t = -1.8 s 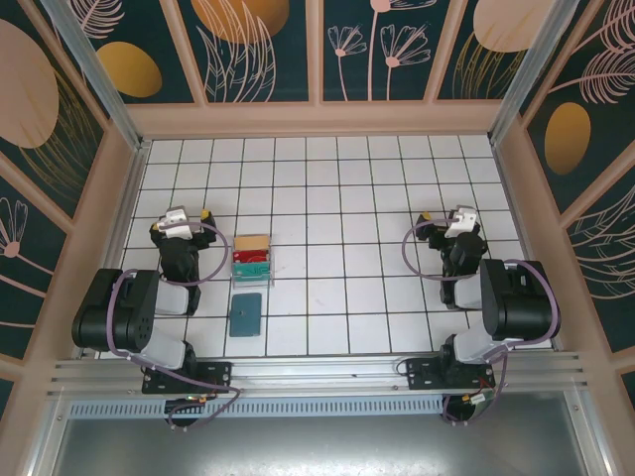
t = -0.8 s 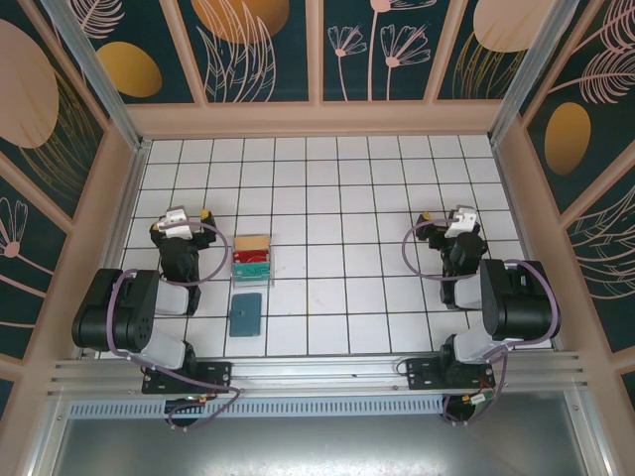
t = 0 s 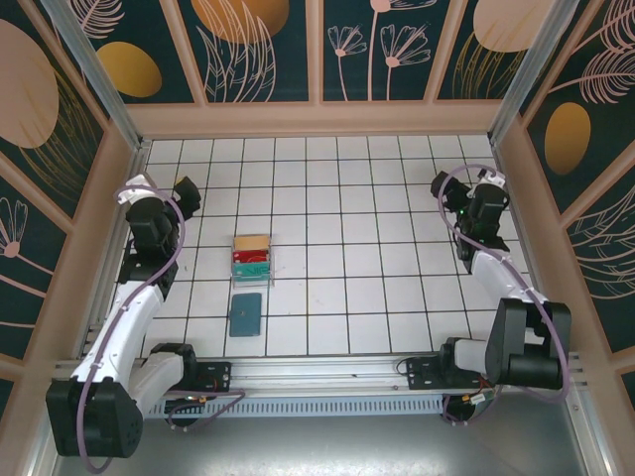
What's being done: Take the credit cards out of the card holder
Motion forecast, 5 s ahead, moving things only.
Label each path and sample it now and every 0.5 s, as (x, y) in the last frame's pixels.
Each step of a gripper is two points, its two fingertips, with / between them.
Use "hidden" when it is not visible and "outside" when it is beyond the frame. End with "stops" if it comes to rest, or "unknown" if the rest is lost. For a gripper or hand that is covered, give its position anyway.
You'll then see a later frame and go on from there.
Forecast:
blue card holder: (245, 314) (245, 314) (245, 314) (245, 314) (245, 314) (246, 314) (250, 316) (268, 315) (304, 291) (314, 272) (316, 257)
robot's left gripper: (148, 200)/(181, 181) (173, 223)/(202, 205) (216, 271)/(232, 260) (233, 304)/(248, 297) (233, 308)/(249, 304) (233, 312)/(247, 308) (245, 307)/(245, 307) (265, 295)/(266, 294) (307, 267)/(308, 267) (325, 248)/(325, 247) (318, 233)/(318, 232)
robot's right gripper: (444, 175)/(471, 191) (435, 181)/(459, 198) (390, 199)/(418, 208) (364, 216)/(394, 220) (363, 218)/(394, 221) (362, 218)/(393, 223) (361, 222)/(392, 227) (363, 224)/(394, 229) (367, 225)/(397, 230) (357, 245)/(385, 250) (337, 248)/(359, 257)

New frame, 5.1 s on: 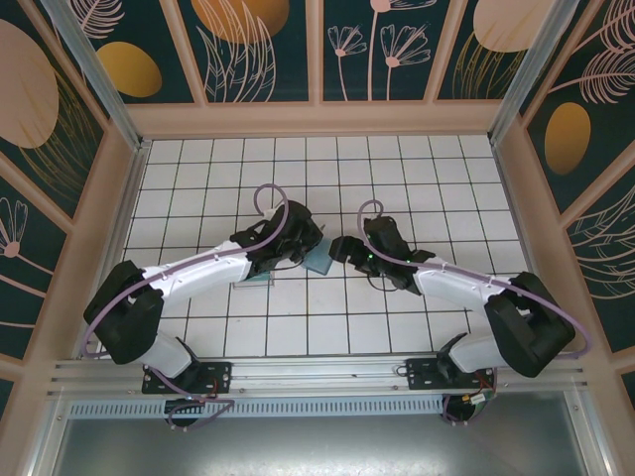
blue card holder: (316, 254) (305, 251) (305, 251) (300, 251) (307, 247) (337, 231) (333, 237) (330, 242) (327, 247) stops
robot's left gripper: (317, 233)/(317, 233) (289, 239)/(289, 238) (287, 241)/(288, 241) (287, 243)/(288, 243) (307, 237)/(308, 236) (345, 206)/(345, 206) (352, 214)/(352, 213) (323, 220)/(323, 220) (292, 227)/(293, 226) (287, 238)/(287, 238) (287, 239)/(287, 239)
robot's right gripper: (333, 249)/(354, 258) (333, 257)/(345, 263) (329, 255)/(336, 259) (324, 255)/(324, 255) (333, 237)/(333, 237) (363, 228)/(363, 228) (365, 233)/(366, 233) (340, 219)/(344, 220) (341, 228)/(351, 232) (350, 253)/(357, 256) (349, 251)/(353, 254)

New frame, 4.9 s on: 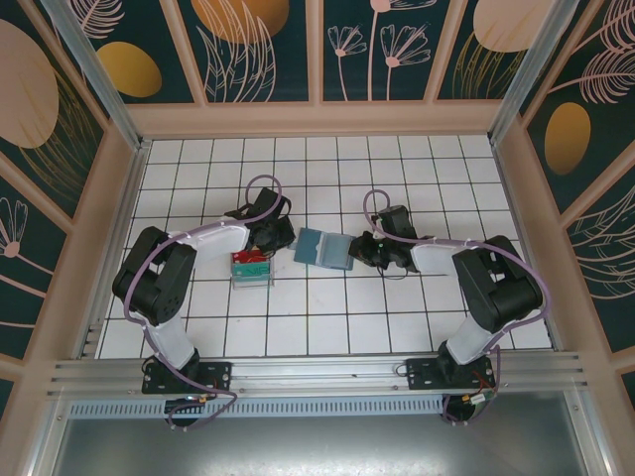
blue card holder: (324, 249) (325, 249) (324, 248) (325, 248) (324, 246) (319, 243) (316, 244) (301, 244) (318, 245) stops
robot's left gripper: (287, 239)/(287, 239) (286, 240)/(287, 240) (285, 243)/(285, 243) (283, 235)/(294, 231) (292, 231)/(306, 226) (296, 232)/(308, 226) stops
robot's right gripper: (349, 251)/(352, 253) (352, 255)/(358, 258) (352, 256)/(352, 256) (352, 251)/(353, 251) (353, 244)/(353, 245) (337, 237)/(337, 237) (336, 237)/(337, 237) (322, 237)/(322, 237) (339, 234)/(339, 234) (332, 238)/(332, 238) (340, 238)/(340, 238)

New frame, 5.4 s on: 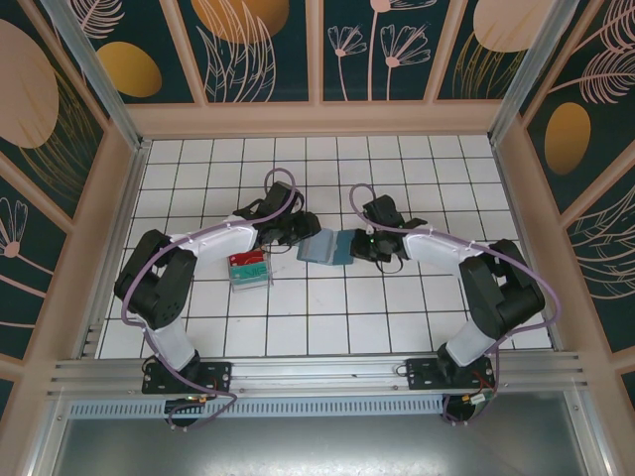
robot's left gripper: (305, 233)/(316, 228) (312, 233)/(323, 228) (310, 232)/(321, 227) (311, 234)/(321, 229) (306, 241)/(317, 237) (314, 242)/(325, 237) (334, 238)/(344, 234) (332, 236)/(340, 233) (317, 225)/(321, 223) (315, 234)/(319, 232) (313, 235)/(318, 233)
robot's right gripper: (354, 251)/(357, 251) (359, 255)/(365, 257) (348, 235)/(359, 239) (354, 244)/(354, 244) (354, 245)/(354, 246) (353, 246)/(353, 246) (356, 243)/(356, 243) (360, 232)/(368, 235) (354, 226)/(359, 229) (345, 231)/(347, 232) (340, 240)/(342, 242)

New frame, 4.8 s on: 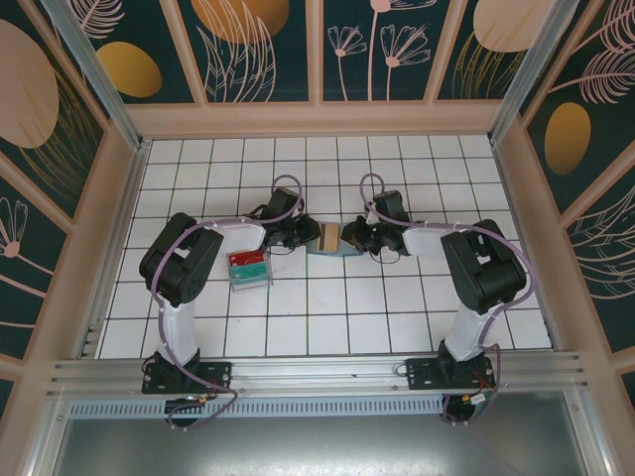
gold card with black stripe: (329, 237) (329, 237) (329, 237) (332, 238) (333, 238) (333, 238) (339, 237) (352, 234) (364, 230) (318, 215) (264, 226)
robot's left gripper: (313, 235)/(318, 233) (313, 235)/(318, 233) (313, 235)/(318, 233) (313, 235)/(316, 233) (312, 235)/(316, 233) (312, 235)/(315, 233) (312, 235)/(315, 234) (312, 235)/(315, 234) (302, 230)/(317, 224) (251, 194)/(280, 176) (186, 217)/(216, 191)
robot's right gripper: (341, 237)/(343, 239) (338, 239)/(340, 242) (336, 240)/(338, 241) (338, 241)/(338, 241) (340, 241)/(343, 243) (341, 241)/(341, 241) (348, 241)/(348, 241) (358, 244)/(358, 245) (366, 232)/(366, 232) (325, 211)/(325, 211) (277, 227)/(277, 226)

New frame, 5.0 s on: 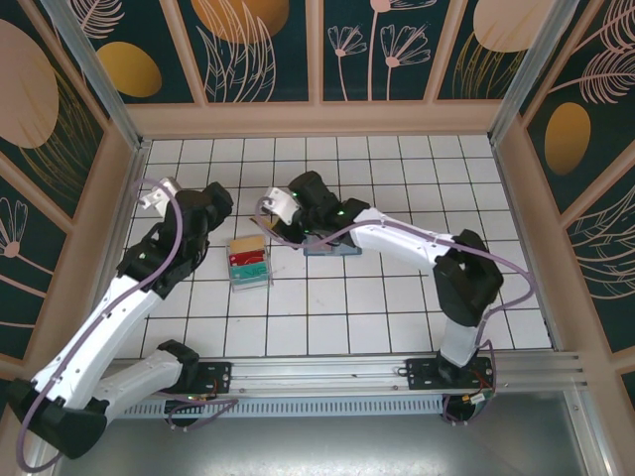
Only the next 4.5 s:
gold card with black stripe: (264, 226) (247, 240) stops
robot's left gripper: (185, 217)/(215, 191) (168, 232)/(198, 204) (167, 234)/(197, 207) (168, 235)/(198, 208) (170, 234)/(200, 207) stops
robot's right gripper: (276, 226)/(276, 226) (257, 235)/(257, 235) (256, 242)/(256, 242) (257, 243)/(257, 241) (256, 240)/(257, 233) (258, 240)/(264, 224) (254, 246)/(260, 228) (253, 247)/(259, 228) (252, 253)/(259, 234) (251, 241)/(259, 223)

